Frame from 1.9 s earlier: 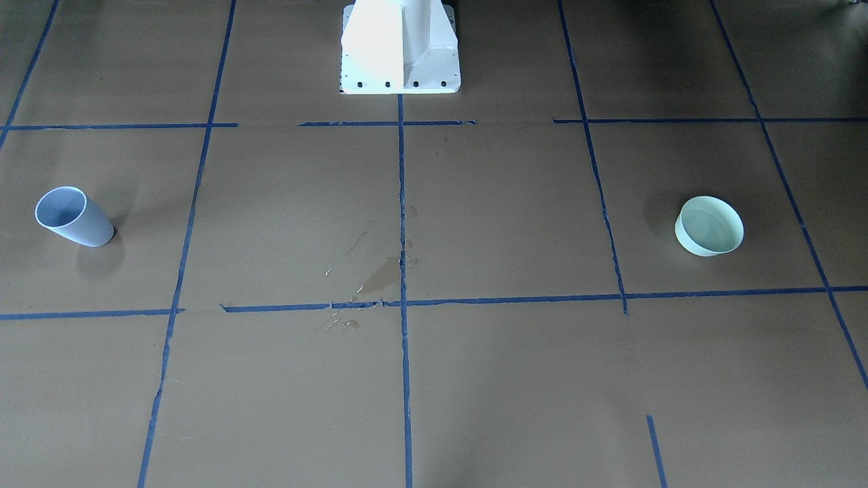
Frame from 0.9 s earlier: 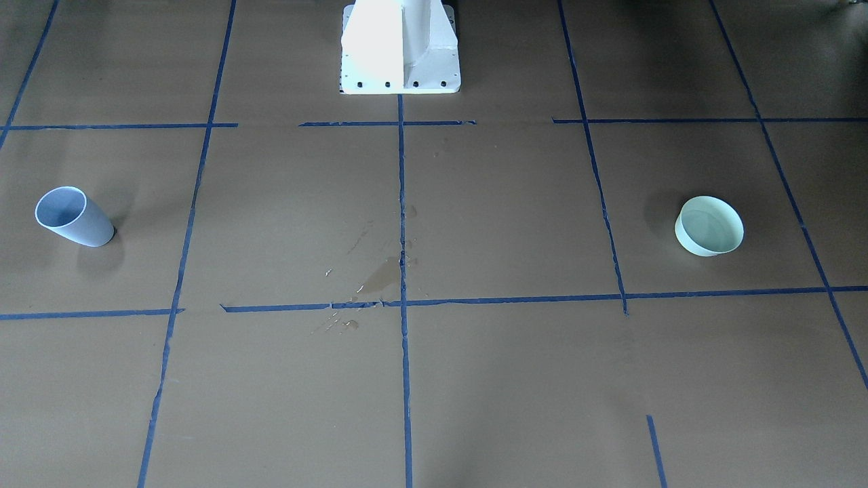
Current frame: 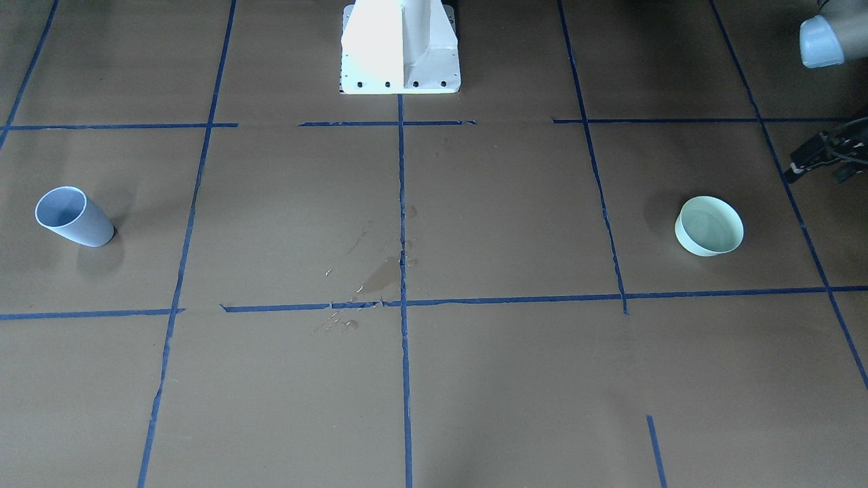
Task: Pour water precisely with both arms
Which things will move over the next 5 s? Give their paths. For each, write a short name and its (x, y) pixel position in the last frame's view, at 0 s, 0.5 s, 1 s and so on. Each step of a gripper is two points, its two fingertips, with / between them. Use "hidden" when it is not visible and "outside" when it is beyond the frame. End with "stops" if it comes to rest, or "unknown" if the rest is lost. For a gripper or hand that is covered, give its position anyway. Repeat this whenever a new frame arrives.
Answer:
pale green bowl: (709, 226) (709, 226) (705, 227) (701, 227) (691, 228) (648, 229) (547, 235) (475, 235) (412, 235) (398, 235) (402, 236)
robot's left gripper: (836, 179)/(791, 179) (766, 203)/(727, 208) (753, 222)/(714, 229) (745, 226)/(714, 232) (712, 223)/(710, 224) (674, 230)/(673, 230) (573, 236)/(572, 236) (480, 228)/(479, 228) (428, 233)/(427, 233) (424, 234)/(422, 234) (436, 234)/(432, 235)

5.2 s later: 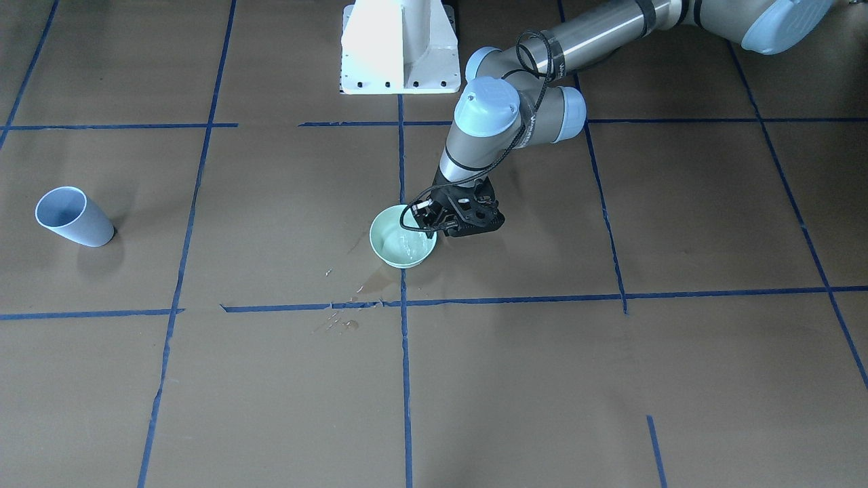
robot's left gripper: (442, 234)/(429, 236) (462, 227)/(419, 234) (535, 211)/(486, 214) (704, 220)/(650, 215) outside/(833, 196) outside outside stops
robot's right gripper: outside outside outside outside outside outside (73, 144)/(11, 148) (87, 147)/(29, 147) (100, 169)/(44, 168) (103, 184)/(51, 181) (103, 200)/(50, 195)

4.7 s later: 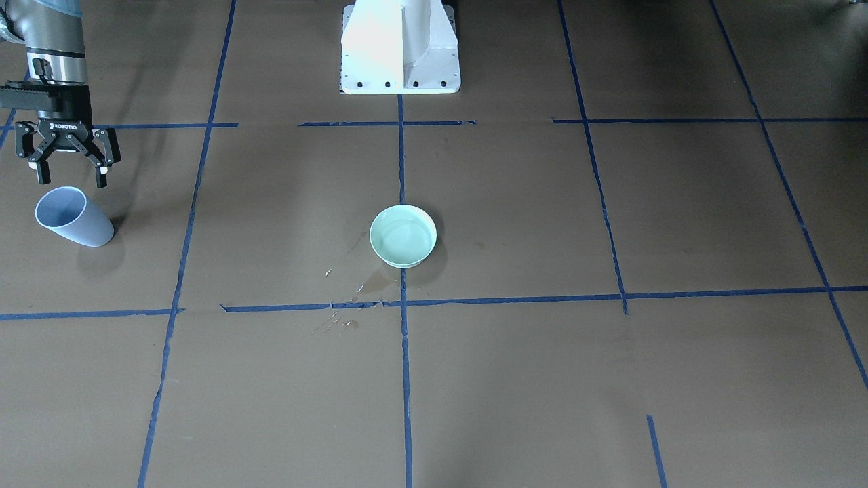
robot's right gripper: (101, 188)/(48, 184) (107, 204)/(54, 200) (110, 209)/(57, 204) (109, 211)/(56, 206) (107, 213)/(53, 208) (104, 218)/(50, 212) (103, 223)/(49, 217) (107, 229)/(53, 223) (101, 233)/(51, 226) (96, 235)/(50, 228) (104, 233)/(53, 228)

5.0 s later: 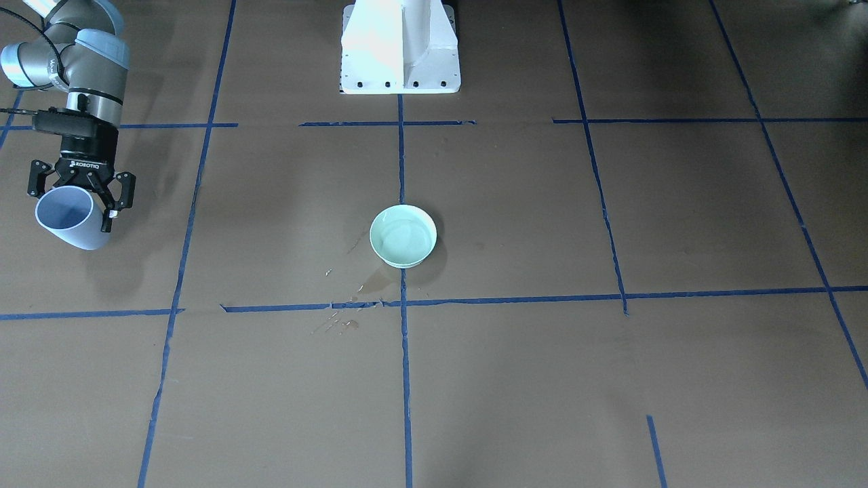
light blue cup: (73, 218) (139, 221) (204, 223) (263, 224) (299, 218) (331, 213) (337, 215) stops
robot's right gripper: (104, 233)/(53, 228) (156, 237)/(104, 234) (215, 241)/(164, 238) (290, 240)/(244, 235) (335, 229)/(297, 222) (342, 229)/(309, 218) (343, 227)/(317, 214) (350, 233)/(331, 219) stops

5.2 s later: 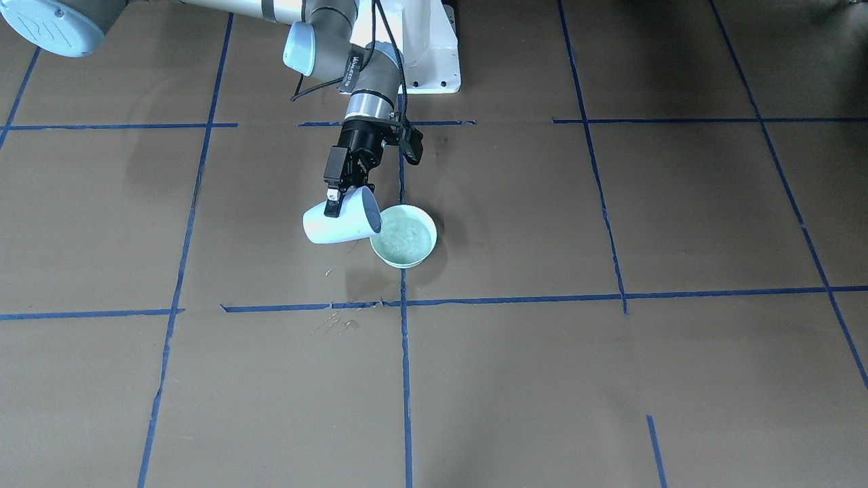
light blue cup: (342, 217) (340, 208) (337, 200) (287, 197) (203, 199) (152, 208) (108, 218) (68, 226) stops
robot's right gripper: (347, 234)/(332, 219) (357, 230)/(332, 215) (362, 221)/(324, 212) (327, 214)/(278, 207) (240, 215)/(191, 212) (148, 221)/(99, 219) (107, 234)/(59, 234) (98, 239)/(50, 238) (102, 239)/(53, 238) (105, 237)/(48, 236) (92, 237)/(33, 235)

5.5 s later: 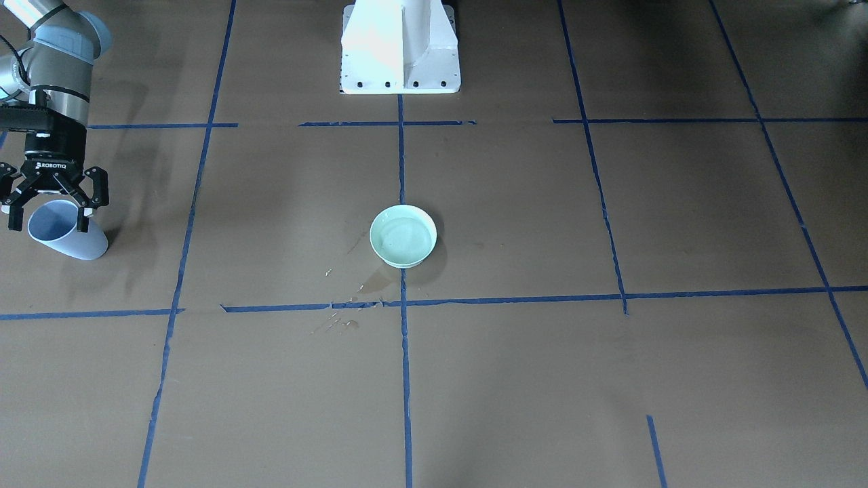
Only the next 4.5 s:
robot's left gripper: outside outside outside outside outside outside/(840, 175) (723, 207)/(673, 209) (552, 199)/(504, 205) (487, 203)/(440, 211) (469, 219)/(424, 228)
robot's right gripper: (81, 233)/(19, 232) (67, 237)/(1, 239) (10, 253)/outside outside outside outside outside stops

